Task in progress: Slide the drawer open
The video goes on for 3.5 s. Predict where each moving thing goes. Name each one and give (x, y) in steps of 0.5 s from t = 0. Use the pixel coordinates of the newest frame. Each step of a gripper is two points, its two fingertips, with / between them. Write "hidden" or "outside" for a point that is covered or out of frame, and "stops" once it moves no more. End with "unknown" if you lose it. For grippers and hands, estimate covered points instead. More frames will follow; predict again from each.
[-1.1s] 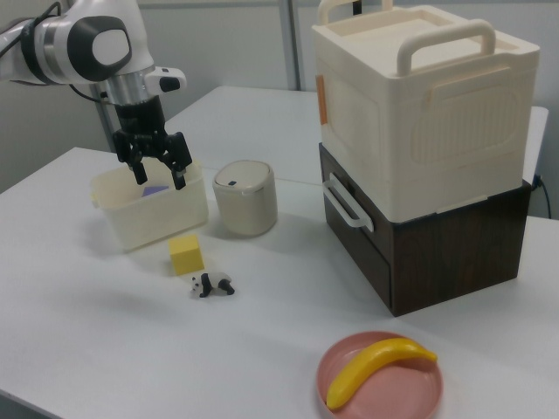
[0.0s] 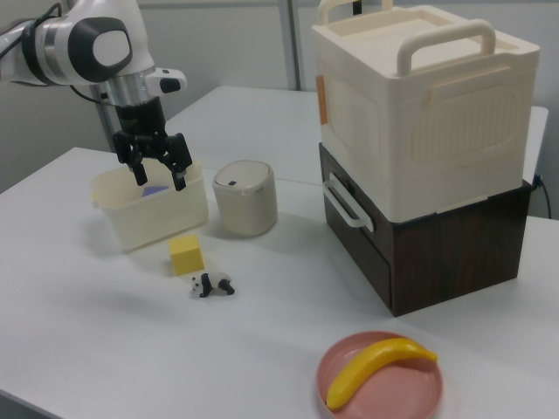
dark wooden drawer with white handle: (354, 205) (354, 205) (354, 205) (354, 205) (353, 206) (348, 210) (341, 214) (328, 219)
black robot gripper: (142, 184)/(181, 189) (191, 197)/(233, 194) (240, 209)/(284, 198) (283, 217)/(328, 200) (305, 220)/(349, 201) (287, 228)/(331, 210) (263, 234)/(307, 216) (226, 230)/(273, 216)

